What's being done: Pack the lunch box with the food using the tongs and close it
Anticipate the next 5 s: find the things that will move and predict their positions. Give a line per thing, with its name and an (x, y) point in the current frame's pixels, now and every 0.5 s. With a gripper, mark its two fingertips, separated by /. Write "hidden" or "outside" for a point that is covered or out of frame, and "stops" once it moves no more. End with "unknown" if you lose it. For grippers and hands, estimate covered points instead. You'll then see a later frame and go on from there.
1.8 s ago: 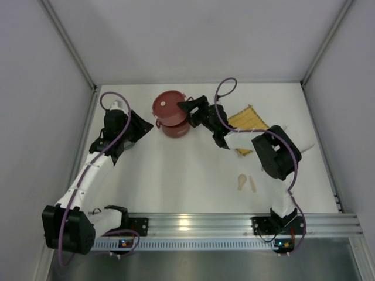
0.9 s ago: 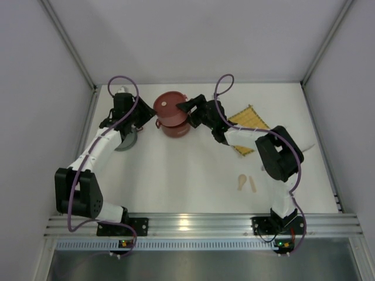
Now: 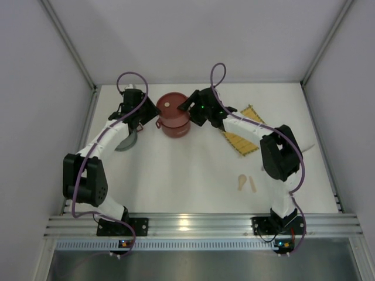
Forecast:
robot's left gripper: (152, 117)/(159, 111) (152, 116)/(159, 111) (152, 116)/(160, 111) (152, 116)/(159, 111) (152, 116)/(159, 111) (153, 116)/(159, 111) (153, 112)/(160, 107) (153, 113)/(160, 108) (147, 110)/(154, 104) (135, 115)/(140, 110) (147, 124)/(150, 121)
robot's right gripper: (179, 108)/(189, 118) (182, 110)/(194, 118) (190, 105)/(204, 112) (203, 94)/(210, 98) (196, 100)/(201, 102) (188, 102)/(193, 105) (188, 111)/(191, 112) (195, 123)/(197, 123) (203, 116)/(204, 117) (203, 123)/(204, 124) (196, 124)/(198, 124)

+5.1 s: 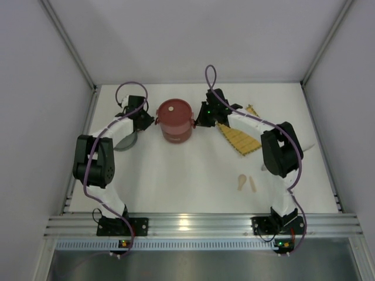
red lunch box tier with lid: (175, 117) (175, 116) (177, 115) (177, 115) (177, 114) (176, 114) (176, 114) (174, 114) (172, 114) (167, 114) (167, 113)
red lunch box base: (176, 128) (177, 127) (178, 126) (178, 126) (178, 126) (178, 125) (177, 125) (175, 125) (174, 125) (170, 125) (169, 124)
robot's left gripper: (150, 124)/(152, 121) (153, 125)/(156, 123) (155, 128)/(158, 125) (155, 128)/(158, 126) (155, 128)/(158, 126) (156, 131)/(158, 128) (156, 131)/(159, 128) (159, 134)/(161, 132) (157, 138)/(160, 136) (154, 138)/(157, 136) (153, 131)/(156, 129)
robot's right gripper: (195, 124)/(196, 124) (194, 122)/(195, 122) (195, 118)/(196, 118) (195, 118)/(196, 118) (194, 117)/(195, 117) (193, 116)/(193, 116) (193, 116)/(193, 116) (191, 118)/(191, 118) (191, 120)/(191, 120) (186, 124)/(187, 124) (185, 126)/(185, 126)

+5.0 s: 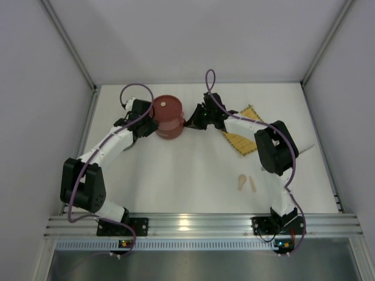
red lunch box tier with lid: (167, 112) (168, 112) (167, 112) (167, 112) (167, 112) (168, 113) (171, 115) (174, 121) (179, 129) stops
red lunch box base: (169, 124) (169, 123) (169, 123) (169, 123) (169, 123) (170, 124) (172, 126) (176, 132) (180, 140) stops
robot's left gripper: (152, 130)/(155, 128) (150, 109)/(153, 106) (142, 94)/(145, 91) (137, 98)/(140, 95) (146, 106)/(148, 104) (152, 112)/(153, 112) (153, 115)/(154, 115) (159, 116)/(159, 116) (164, 123)/(164, 123) (159, 125)/(159, 124) (155, 130)/(156, 130)
robot's right gripper: (185, 126)/(185, 127) (191, 132)/(191, 132) (192, 131)/(192, 131) (192, 131)/(192, 131) (188, 127)/(189, 127) (187, 125)/(187, 125) (189, 126)/(190, 126) (189, 125)/(189, 125) (198, 129)/(198, 129) (211, 123)/(211, 124) (206, 140)/(207, 140)

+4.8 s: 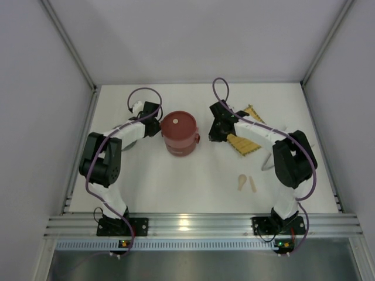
red lunch box tier with lid: (179, 129) (179, 129) (179, 129) (179, 129) (179, 128) (179, 128) (178, 128) (178, 126) (180, 124) (184, 125) (183, 118)
red lunch box base: (180, 140) (180, 140) (180, 140) (180, 139) (180, 139) (180, 139) (179, 139) (179, 137) (180, 134) (185, 135) (184, 129)
robot's left gripper: (156, 130)/(157, 129) (156, 131)/(156, 131) (157, 133)/(157, 133) (158, 132)/(158, 132) (158, 132)/(158, 132) (158, 132)/(158, 132) (156, 131)/(156, 131) (154, 130)/(154, 130) (155, 128)/(155, 128) (158, 132)/(158, 132) (167, 137)/(167, 137)
robot's right gripper: (210, 139)/(211, 140) (200, 139)/(201, 139) (198, 143)/(199, 143) (198, 144)/(198, 144) (198, 143)/(199, 143) (197, 143)/(197, 143) (194, 145)/(194, 145) (194, 141)/(194, 141) (193, 136)/(193, 136) (199, 132)/(200, 133) (203, 128)/(205, 128)

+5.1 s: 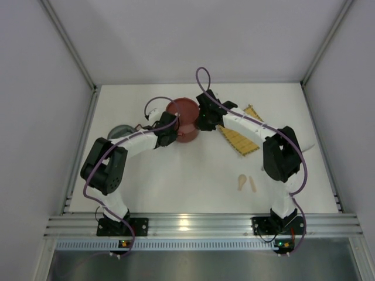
beige spoon handle: (253, 184) (253, 184) (253, 184) (253, 184) (253, 184) (253, 184) (253, 184) (251, 183) (247, 180) (246, 174) (235, 150)
robot's left gripper: (171, 139)/(171, 138) (165, 136)/(166, 136) (149, 133)/(154, 129) (151, 131)/(158, 127) (153, 133)/(160, 129) (155, 133)/(162, 130) stops
robot's right gripper: (198, 129)/(200, 129) (199, 133)/(202, 134) (219, 135)/(224, 136) (244, 168)/(250, 169) (252, 182)/(259, 184) (251, 185)/(258, 187) (251, 186)/(257, 188) (249, 183)/(252, 184) (247, 182)/(249, 182) (248, 178)/(250, 179) (239, 147)/(240, 148)

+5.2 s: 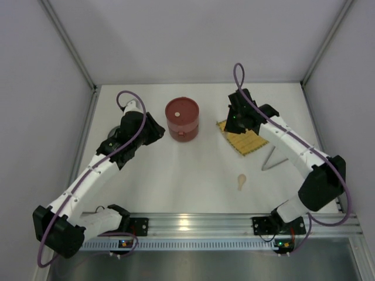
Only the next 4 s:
beige spoon handle: (226, 131) (197, 108) (185, 110) stops
robot's right gripper: (226, 130)/(227, 130) (192, 99)/(194, 100) (184, 111)/(186, 111) (183, 111)/(187, 112) (203, 114)/(208, 115) (233, 173)/(238, 175) (239, 186)/(244, 188) (237, 184)/(241, 186) (238, 184)/(242, 185)

